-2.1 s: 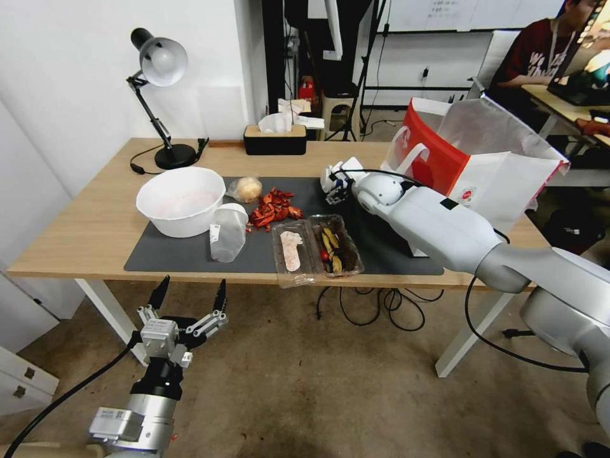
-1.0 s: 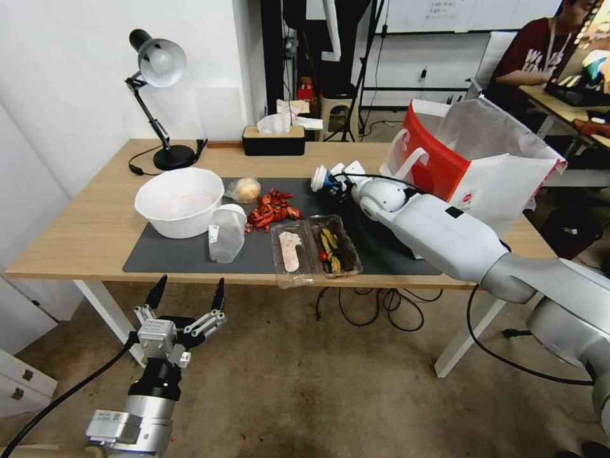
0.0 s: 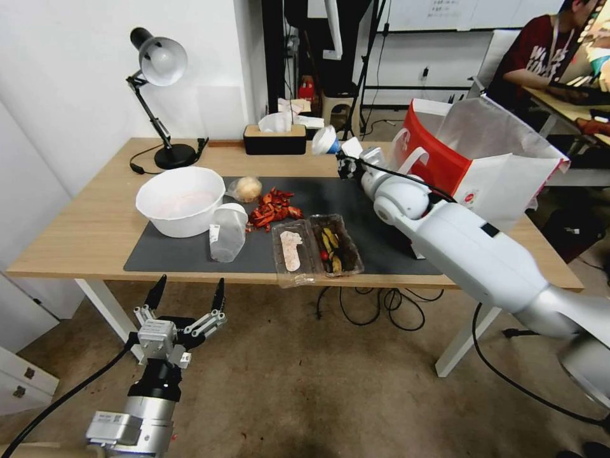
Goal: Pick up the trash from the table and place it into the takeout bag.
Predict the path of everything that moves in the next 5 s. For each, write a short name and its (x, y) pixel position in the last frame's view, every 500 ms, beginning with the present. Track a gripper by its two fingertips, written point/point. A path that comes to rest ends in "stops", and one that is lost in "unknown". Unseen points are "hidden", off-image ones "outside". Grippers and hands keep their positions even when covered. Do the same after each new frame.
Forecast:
blue paper cup with white lid: (331, 145) (349, 119) (416, 90) (495, 81) (513, 92) (501, 108) hidden hidden hidden hidden hidden
robot's right gripper: (337, 150)/(337, 150) (346, 128)/(346, 128) (403, 93)/(403, 93) (507, 78)/(506, 78) (522, 93)/(503, 93) (531, 99)/(483, 100) (532, 100)/(476, 103) (522, 104)/(466, 108) (516, 158)/(462, 164) (514, 265)/(463, 266) (491, 287)/(444, 287)

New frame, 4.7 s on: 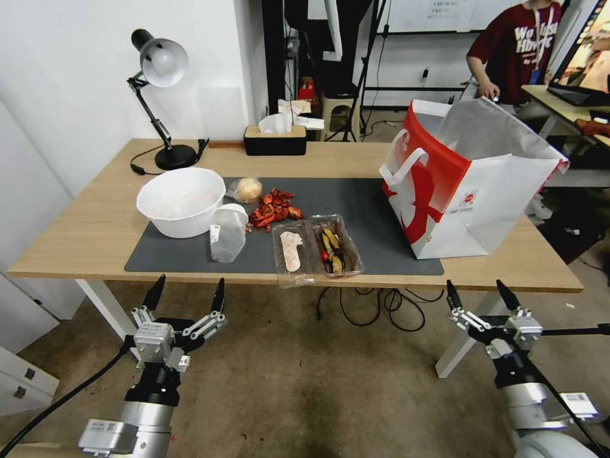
robot's left gripper: (165, 275)/(221, 279) (167, 276)/(222, 279) (165, 276)/(221, 278) (146, 266)/(204, 268) (129, 230)/(184, 236) (165, 221)/(208, 220) (187, 223)/(223, 218) (201, 232)/(236, 228) (206, 236)/(241, 231) (217, 236)/(249, 230) (230, 233)/(245, 230)
robot's right gripper: (502, 279)/(453, 279) (489, 288)/(442, 288) (482, 287)/(436, 288) (480, 287)/(435, 288) (479, 287)/(434, 288) (485, 290)/(438, 290) (486, 291)/(439, 291) (490, 292)/(443, 292) (493, 295)/(445, 295) (496, 296)/(447, 296) (498, 297)/(450, 296)

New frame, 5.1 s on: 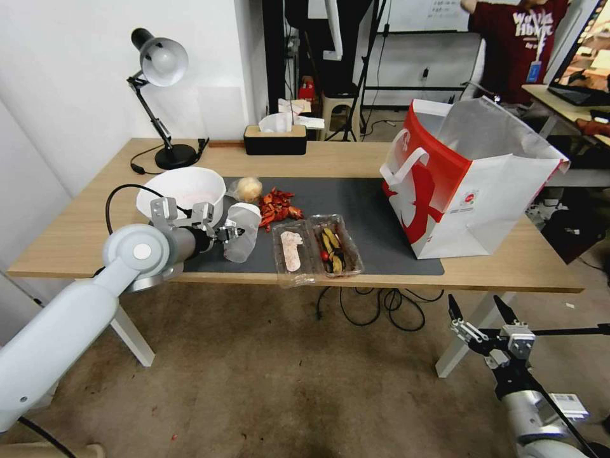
clear plastic cup: (241, 232) (240, 232) (242, 218) (257, 127) (350, 105) (443, 82) (498, 69) hidden hidden hidden hidden
robot's left gripper: (232, 233)/(244, 231) (240, 231)/(241, 231) (241, 218)/(242, 218) (260, 121)/(261, 121) (348, 54)/(349, 54) (450, 53)/(452, 54) (517, 78)/(519, 79) (505, 118)/(510, 121) (497, 88)/(529, 104) (417, 56)/(470, 70) (336, 81)/(385, 94)
robot's right gripper: (498, 297)/(452, 295) (497, 296)/(451, 295) (495, 298)/(446, 296) (486, 296)/(437, 296) (487, 298)/(438, 297) (494, 302)/(444, 300) (497, 303)/(446, 301) (503, 308)/(452, 305) stops

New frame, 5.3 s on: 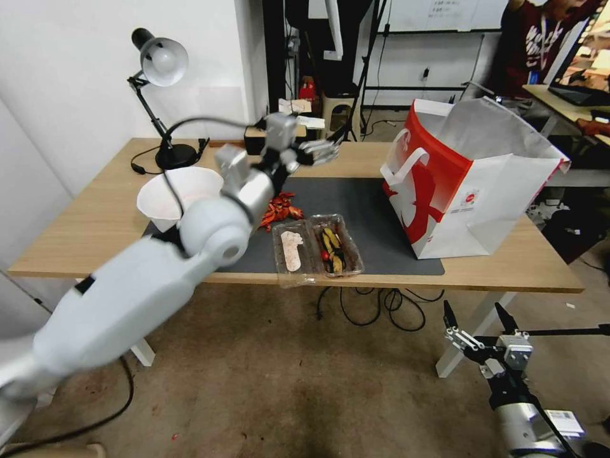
robot's left gripper: (300, 112)/(345, 125) (243, 158)/(289, 173) (201, 195)/(253, 206) (133, 244)/(197, 244) (136, 273)/(198, 269) (152, 284)/(210, 281) (163, 286)/(220, 286) (161, 285)/(218, 285) (158, 281)/(216, 281) (153, 220)/(210, 224) (168, 157)/(219, 162)
robot's right gripper: (499, 303)/(448, 300) (495, 301)/(445, 299) (490, 298)/(439, 296) (486, 297)/(436, 296) (484, 299)/(434, 297) (484, 300)/(434, 299) (486, 299)/(436, 297) (485, 297)/(435, 296) (481, 297)/(433, 295) (481, 294)/(432, 293) (475, 294)/(426, 295)

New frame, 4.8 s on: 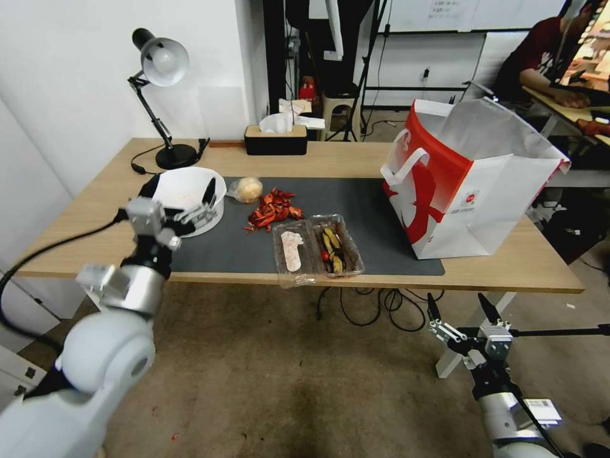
bun in plastic wrap: (247, 190) (247, 190) (247, 190) (247, 190) (247, 190) (247, 190) (247, 190) (250, 186) (255, 174) (303, 94) (452, 25)
robot's left gripper: (156, 179)/(210, 183) (194, 132)/(241, 140) (242, 130)/(282, 143) (252, 148)/(286, 163) (242, 167)/(273, 180) (233, 174)/(264, 186) (241, 180)/(265, 187) (249, 183)/(257, 185) (254, 173)/(255, 173) (309, 78)/(311, 78) (453, 15)/(455, 16)
robot's right gripper: (481, 294)/(432, 294) (468, 297)/(419, 298) (473, 297)/(423, 297) (481, 299)/(431, 298) (489, 302)/(438, 300) stops

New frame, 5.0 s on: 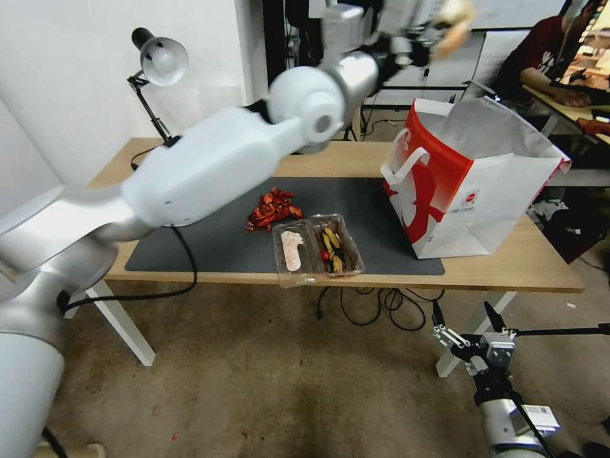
bun in plastic wrap: (452, 25) (479, 71) (506, 116) hidden hidden hidden hidden hidden hidden hidden hidden
robot's left gripper: (453, 15)/(455, 16) (509, 88)/(510, 89) (498, 106)/(508, 116) (499, 83)/(535, 112) (429, 26)/(483, 50) (348, 51)/(399, 73) (253, 111)/(303, 124) (210, 194)/(262, 201) (201, 257)/(250, 260) (205, 268)/(252, 271) (200, 275)/(246, 276)
robot's right gripper: (487, 302)/(436, 299) (489, 301)/(438, 297) (491, 303)/(440, 299) (490, 301)/(440, 297) (491, 295)/(440, 291) (482, 291)/(432, 289) (476, 294)/(427, 292) (473, 297)/(424, 295) (472, 297)/(422, 296) (466, 292)/(416, 294) (466, 294)/(417, 295)

